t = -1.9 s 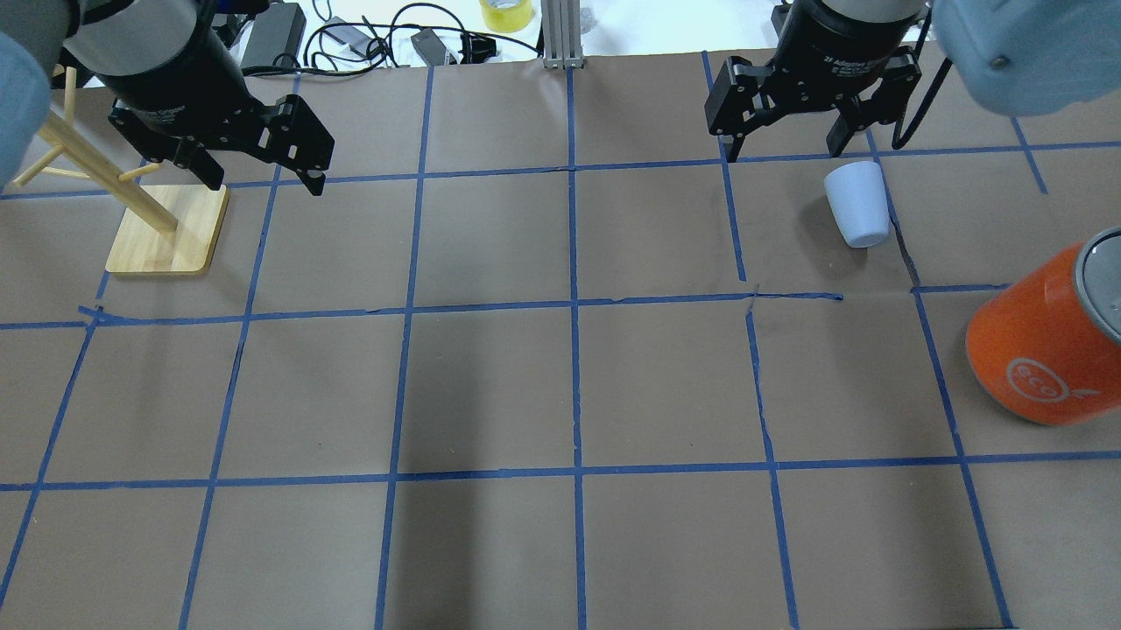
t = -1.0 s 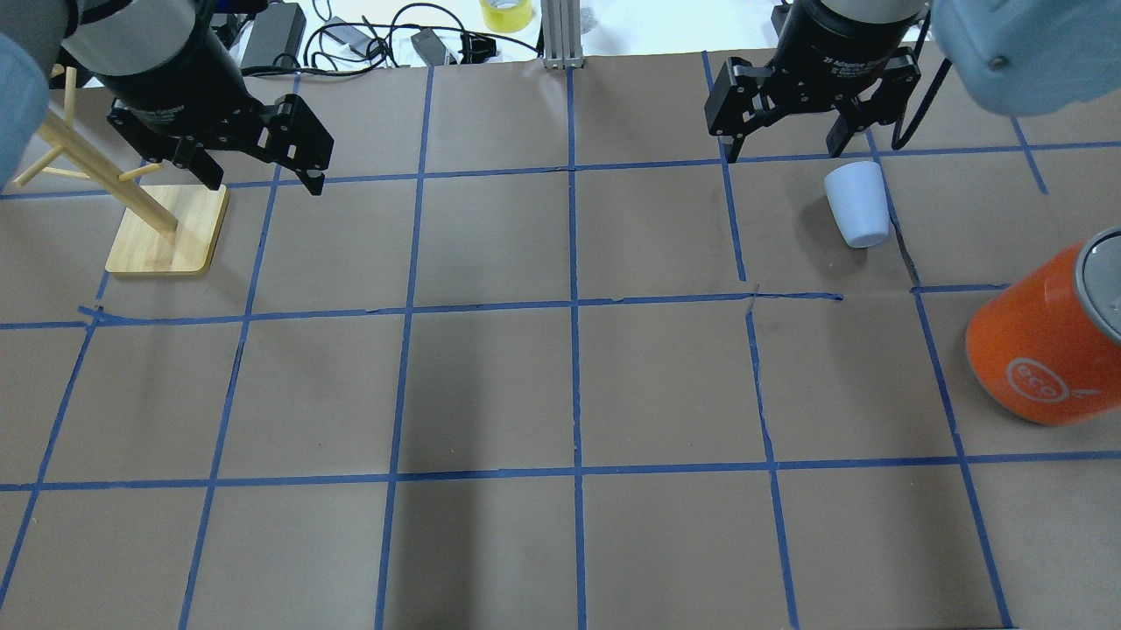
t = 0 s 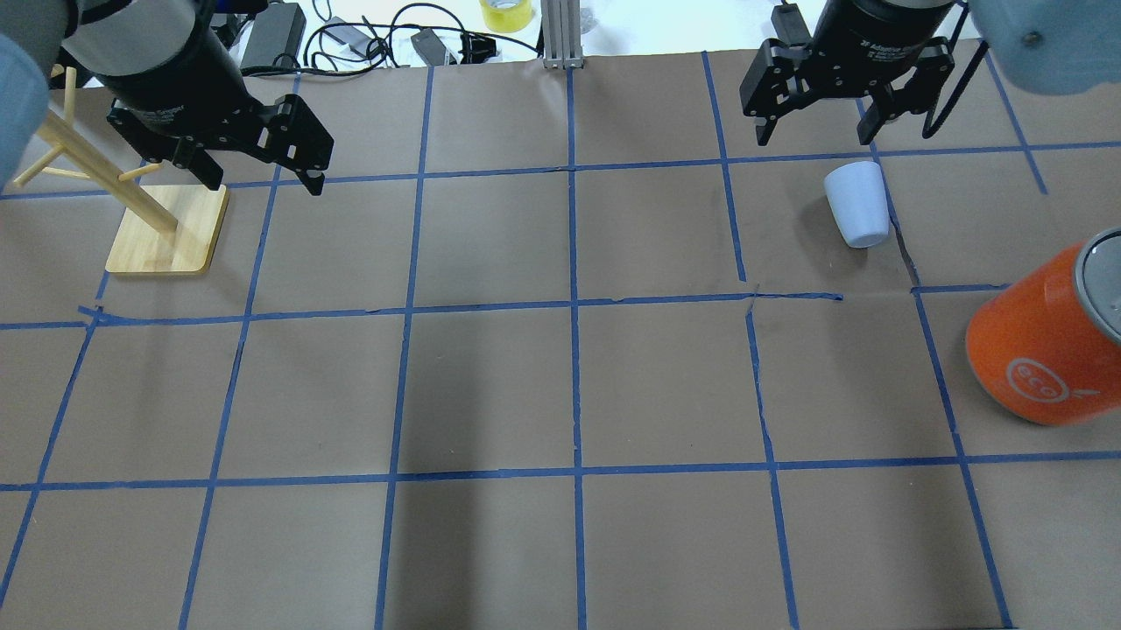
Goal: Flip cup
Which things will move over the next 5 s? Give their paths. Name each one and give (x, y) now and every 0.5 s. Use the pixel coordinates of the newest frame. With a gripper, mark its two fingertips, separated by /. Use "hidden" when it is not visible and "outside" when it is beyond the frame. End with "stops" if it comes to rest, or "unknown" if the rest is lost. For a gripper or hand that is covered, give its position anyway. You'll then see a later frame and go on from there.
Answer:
pale blue cup: (858, 203) (858, 203) (858, 203) (858, 203) (845, 186) (746, 182) (622, 204) (546, 244) (526, 272) stops
robot's right gripper: (766, 136)/(859, 136) (830, 126)/(907, 130) (827, 173)/(891, 173) (827, 207)/(886, 204) (830, 201)/(879, 199) (730, 186)/(775, 168) (592, 228)/(618, 186) (546, 264)/(545, 215) (532, 288)/(528, 241) (539, 293)/(536, 236) (554, 253)/(556, 186)

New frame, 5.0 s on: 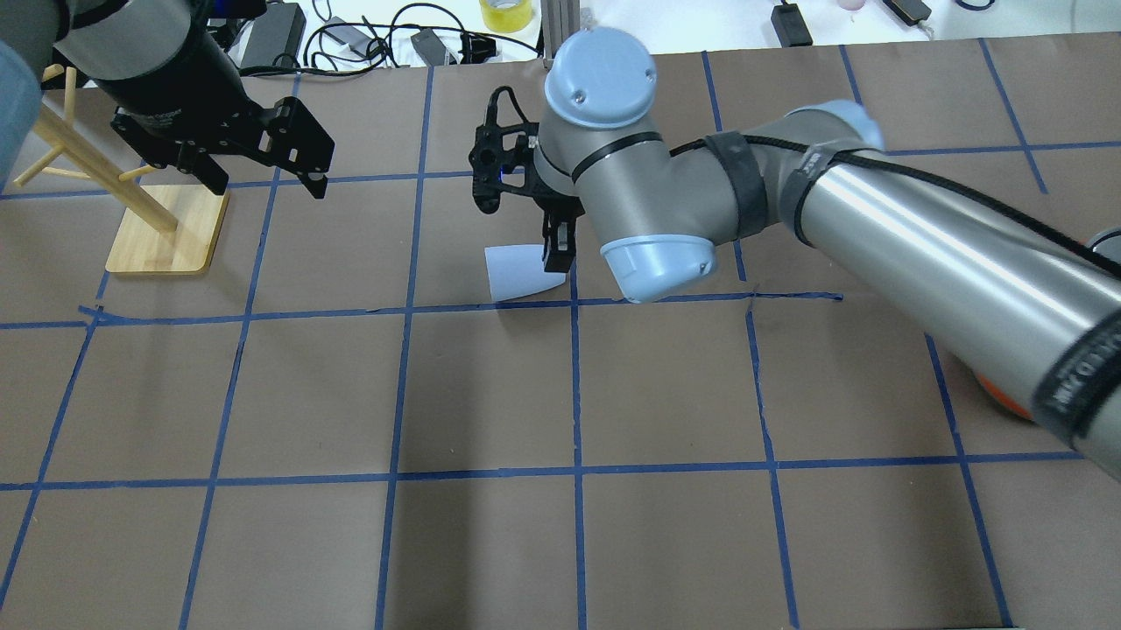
pale blue cup: (526, 273) (526, 273) (526, 273) (526, 273) (526, 273) (526, 273) (526, 273) (530, 267) (522, 256) (470, 224) (364, 210)
robot's left gripper: (229, 189)/(319, 190) (254, 200)/(337, 195) (349, 211)/(413, 195) (438, 237)/(484, 214) (464, 253)/(504, 228) (477, 262)/(513, 238) (499, 269)/(529, 244) (516, 261)/(532, 247) (523, 237)/(525, 236) (481, 204)/(484, 202) (391, 198)/(394, 197)
robot's right gripper: (553, 254)/(555, 188) (649, 168)/(672, 89) (731, 160)/(786, 93) (746, 177)/(831, 141) (738, 151)/(837, 152) (739, 149)/(837, 154) stops

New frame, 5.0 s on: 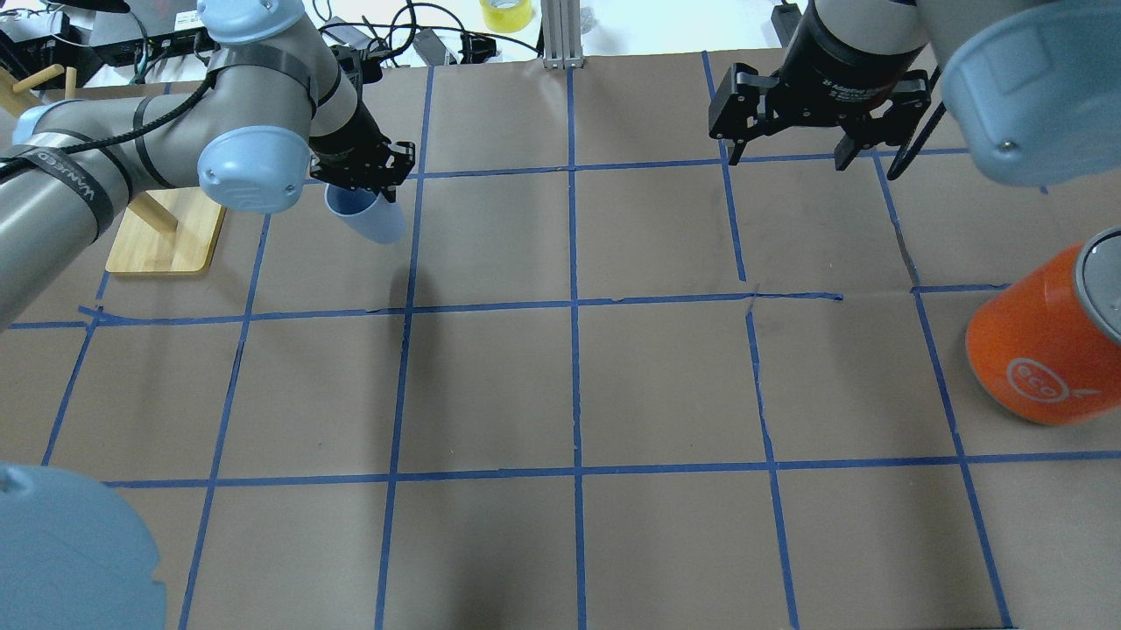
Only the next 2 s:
pale blue cup: (364, 210) (339, 196) (339, 203) stops
robot's left gripper: (392, 198)/(395, 198) (360, 186)/(363, 186) (356, 194)/(360, 194) (347, 197)/(366, 199) (292, 165)/(359, 170)

